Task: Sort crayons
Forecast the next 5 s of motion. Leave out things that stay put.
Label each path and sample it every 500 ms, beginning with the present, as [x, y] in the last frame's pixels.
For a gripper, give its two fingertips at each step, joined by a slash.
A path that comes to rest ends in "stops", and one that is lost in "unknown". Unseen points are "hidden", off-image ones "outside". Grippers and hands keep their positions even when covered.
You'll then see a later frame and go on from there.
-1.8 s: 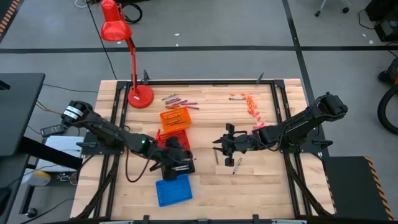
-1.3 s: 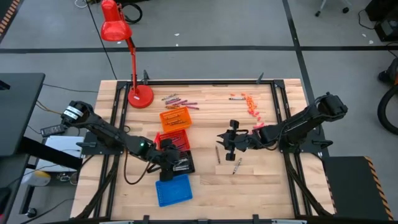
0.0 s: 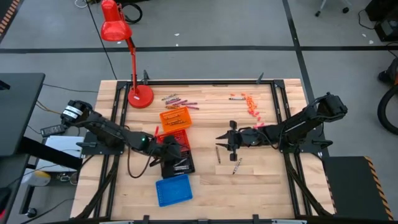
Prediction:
brown crayon: [218, 155] [218, 155] [218, 155] [218, 155] [218, 155] [218, 156] [217, 157] [214, 158] [214, 158] [213, 160] [208, 158]
robot's left gripper: [181, 157]/[181, 162] [188, 153]/[187, 158] [192, 143]/[192, 148] [193, 140]/[193, 144] [194, 139]/[194, 143] [194, 139]/[194, 143] [194, 138]/[194, 143] [194, 138]/[194, 143] [194, 138]/[194, 143] [190, 143]/[190, 148] [193, 151]/[193, 156]
robot's right gripper: [216, 143]/[216, 138] [219, 148]/[219, 144] [221, 152]/[223, 148] [215, 157]/[217, 152] [217, 157]/[220, 152] [218, 157]/[221, 151] [215, 159]/[219, 153] [217, 160]/[219, 157] [218, 159]/[218, 159] [216, 162]/[216, 160] [209, 160]/[209, 158]

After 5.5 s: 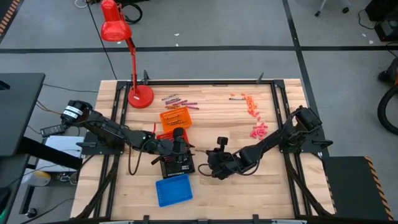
brown crayon: [203, 152] [198, 151] [198, 151] [196, 150] [193, 145] [179, 140] [174, 138] [172, 137] [173, 134] [175, 130] [176, 127]
robot's left gripper: [195, 147]/[195, 155] [195, 147]/[195, 155] [195, 147]/[195, 155] [195, 149]/[195, 151] [189, 144]/[189, 146] [178, 142]/[179, 143] [170, 139]/[170, 141] [170, 141]/[171, 144] [173, 135]/[174, 141] [175, 130]/[177, 136] [175, 131]/[177, 136]
robot's right gripper: [207, 153]/[207, 151] [202, 152]/[203, 151] [201, 153]/[201, 151] [200, 152]/[201, 150] [204, 150]/[206, 144] [213, 135]/[215, 130] [209, 124]/[211, 118] [207, 120]/[209, 114] [206, 116]/[208, 111] [196, 112]/[198, 107] [195, 112]/[197, 108]

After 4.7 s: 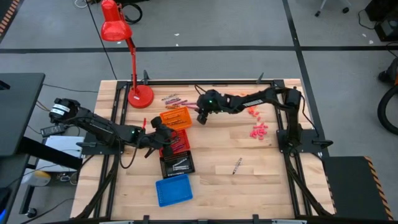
pink crayon: [192, 108] [192, 108] [193, 109] [194, 111] [194, 111] [193, 113] [191, 116] [189, 119] [190, 126] [190, 130] [189, 131]
robot's left gripper: [175, 131]/[177, 136] [175, 131]/[177, 136] [175, 131]/[177, 136] [176, 132]/[178, 138] [176, 133]/[178, 139] [176, 133]/[178, 139] [177, 132]/[179, 138] [180, 129]/[182, 135] [184, 126]/[186, 132] [187, 126]/[189, 133] [188, 128]/[189, 131]
robot's right gripper: [195, 111]/[197, 106] [195, 112]/[197, 108] [197, 112]/[197, 111] [198, 114]/[199, 111] [196, 115]/[197, 111] [196, 116]/[197, 114] [202, 114]/[202, 113] [197, 113]/[197, 112] [194, 129]/[194, 127] [193, 131]/[193, 130] [193, 133]/[193, 132]

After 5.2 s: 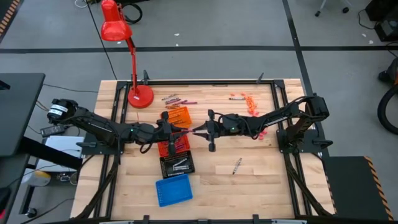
pink crayon: [189, 131] [183, 132] [173, 135] [167, 137] hidden hidden hidden hidden hidden hidden hidden
gray crayon: [237, 166] [237, 166] [237, 166] [237, 166] [237, 166] [237, 166] [237, 166] [236, 165] [234, 163] [230, 160] [228, 158]
robot's left gripper: [188, 129]/[188, 131] [184, 131]/[184, 132] [170, 146]/[171, 147] [166, 145]/[166, 146] [170, 146]/[170, 147] [171, 141]/[171, 147] [180, 133]/[180, 139] [189, 134]/[189, 141] [191, 134]/[192, 141] [199, 139]/[199, 146] [199, 138]/[200, 145]
robot's right gripper: [193, 134]/[193, 131] [201, 126]/[202, 121] [203, 125]/[204, 120] [203, 127]/[204, 122] [215, 139]/[214, 135] [232, 159]/[229, 153] [238, 167]/[236, 162] [240, 166]/[238, 162] [238, 161]/[237, 160] [224, 155]/[224, 155] [226, 161]/[226, 158]

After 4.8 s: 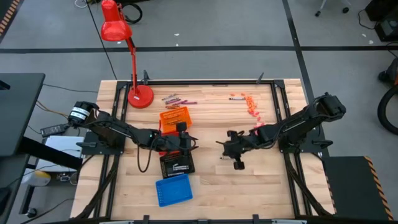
gray crayon: [228, 158] [228, 158] [231, 158] [228, 155] [220, 150] [214, 146] [209, 143] [206, 142] [206, 142] [197, 140] [181, 141]
robot's left gripper: [198, 140]/[198, 146] [199, 136]/[200, 143] [199, 136]/[200, 143] [196, 137]/[196, 144] [196, 137]/[196, 144] [198, 137]/[199, 144] [204, 137]/[204, 144] [207, 139]/[206, 146] [207, 139]/[207, 142] [202, 139]/[202, 141] [180, 148]/[180, 149]
robot's right gripper: [223, 156]/[223, 155] [228, 161]/[227, 156] [233, 159]/[233, 155] [231, 156]/[232, 155] [225, 151]/[225, 150] [213, 144]/[213, 143] [209, 143]/[209, 142] [208, 142]/[208, 141] [208, 144]/[208, 143] [210, 143]/[211, 139] [211, 138]/[212, 133]

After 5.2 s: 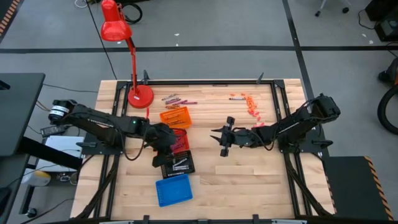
gray crayon: [174, 143] [174, 150] hidden hidden [178, 168] stops
robot's left gripper: [174, 156]/[174, 157] [175, 161]/[175, 163] [173, 163]/[173, 164] [176, 162]/[176, 167] [188, 132]/[188, 138] [190, 99]/[191, 104] [170, 93]/[172, 97] [170, 94]/[172, 98] [172, 95]/[173, 99] [172, 98]/[173, 102] [172, 99]/[172, 101]

